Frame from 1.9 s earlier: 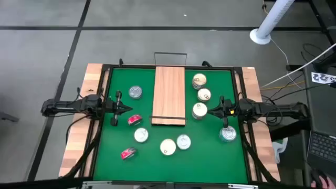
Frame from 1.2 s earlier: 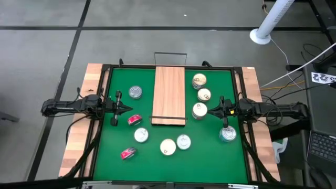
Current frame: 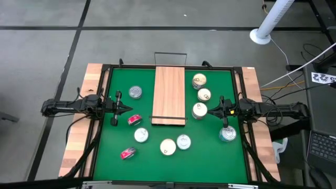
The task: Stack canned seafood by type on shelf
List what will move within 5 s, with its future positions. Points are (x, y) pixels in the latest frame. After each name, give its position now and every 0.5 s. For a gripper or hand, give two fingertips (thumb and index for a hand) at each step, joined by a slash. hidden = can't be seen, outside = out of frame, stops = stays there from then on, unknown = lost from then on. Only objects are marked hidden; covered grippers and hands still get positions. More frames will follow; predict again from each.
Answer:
red-labelled silver can: (135, 120) (135, 120) (135, 120) (135, 120) (135, 120) (135, 120) (135, 120) hidden hidden hidden (146, 82)
robot's left gripper: (133, 110)/(133, 110) (132, 108)/(132, 108) (132, 100)/(131, 104) (130, 94)/(129, 102) (139, 95)/(139, 103) (132, 110)/(134, 117) (132, 116)/(134, 123) (132, 117)/(134, 124) (132, 118)/(134, 123) (134, 116)/(135, 120) (139, 87)/(140, 92)

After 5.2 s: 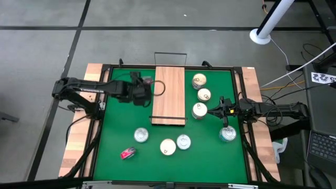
red-labelled silver can: (146, 82) (159, 72) (164, 76) stops
hand on the left: outside outside (141, 188)/(141, 179) (141, 187)/(142, 177) (138, 188)/(137, 179) (132, 188)/(130, 184) outside outside outside outside outside
robot's left gripper: (144, 80)/(144, 85) (156, 72)/(156, 77) (162, 74)/(161, 78) (162, 75)/(160, 80) (160, 70)/(157, 76) (151, 71)/(150, 79) (140, 92)/(143, 100) (135, 124)/(138, 131) (126, 142)/(130, 149) (126, 151)/(129, 158) (127, 151)/(129, 158)

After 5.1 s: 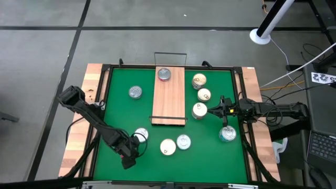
red-labelled silver can: (127, 154) (128, 149) hidden hidden hidden (165, 65) (165, 67) (165, 68) (165, 70) (165, 70) hidden
robot's left gripper: (127, 151)/(129, 158) (130, 147)/(131, 152) (135, 122)/(136, 127) (148, 79)/(149, 84) (165, 64)/(165, 69) (166, 69)/(165, 73) (165, 69)/(165, 74) (166, 70)/(165, 76) (163, 72)/(161, 78) (167, 66)/(165, 73) (171, 70)/(170, 78)
robot's right gripper: (207, 111)/(207, 111) (207, 111)/(207, 111) (207, 111)/(207, 111) (207, 111)/(207, 111) (207, 111)/(207, 111) (207, 111)/(207, 111) (207, 111)/(207, 111) (207, 111)/(207, 111) (207, 111)/(207, 111) (207, 110)/(207, 109) (208, 103)/(210, 98)

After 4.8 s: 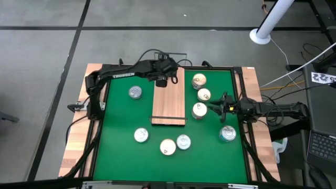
robot's left gripper: (168, 65)/(167, 72) (173, 75)/(172, 82) stops
robot's right gripper: (208, 106)/(208, 102) (209, 99)/(211, 94) (205, 94)/(208, 88) (200, 89)/(201, 84) (199, 89)/(200, 84) (200, 88)/(201, 83) (201, 86)/(201, 85) (200, 85)/(200, 85) (199, 84)/(199, 84) (197, 84)/(197, 84) (194, 84)/(194, 84)

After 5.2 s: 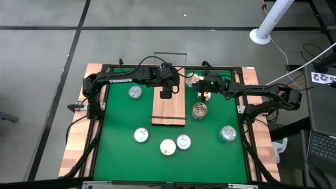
small gold-lidded can: (192, 79) (188, 82) (185, 85) (182, 87) (182, 87) (181, 87) (181, 87) (180, 86) (179, 86) stops
robot's left gripper: (173, 77)/(173, 85) (174, 77)/(173, 85) (174, 77)/(173, 85) (174, 77)/(173, 85) (174, 77)/(173, 85) (173, 77)/(173, 85) (175, 80)/(174, 88) (177, 86)/(175, 94) (178, 91)/(177, 99) (179, 93)/(177, 102) (180, 93)/(178, 101)
robot's right gripper: (192, 84)/(192, 84) (188, 86)/(188, 86) (182, 92)/(182, 92) (182, 91)/(182, 91) (181, 92)/(181, 89) (187, 82)/(187, 80) (192, 85)/(192, 84) (190, 87)/(190, 86) (186, 87)/(186, 86) (187, 82)/(187, 82) (194, 80)/(194, 79)

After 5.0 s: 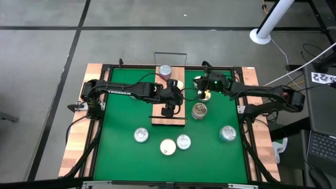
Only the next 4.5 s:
robot's right gripper: (193, 80)/(193, 79) (201, 72)/(201, 72) (200, 77)/(203, 72) (195, 88)/(197, 81) (197, 105)/(197, 98) (201, 118)/(199, 111) (205, 122)/(202, 115) (205, 123)/(202, 117) (204, 120)/(202, 114) (203, 119)/(202, 114)

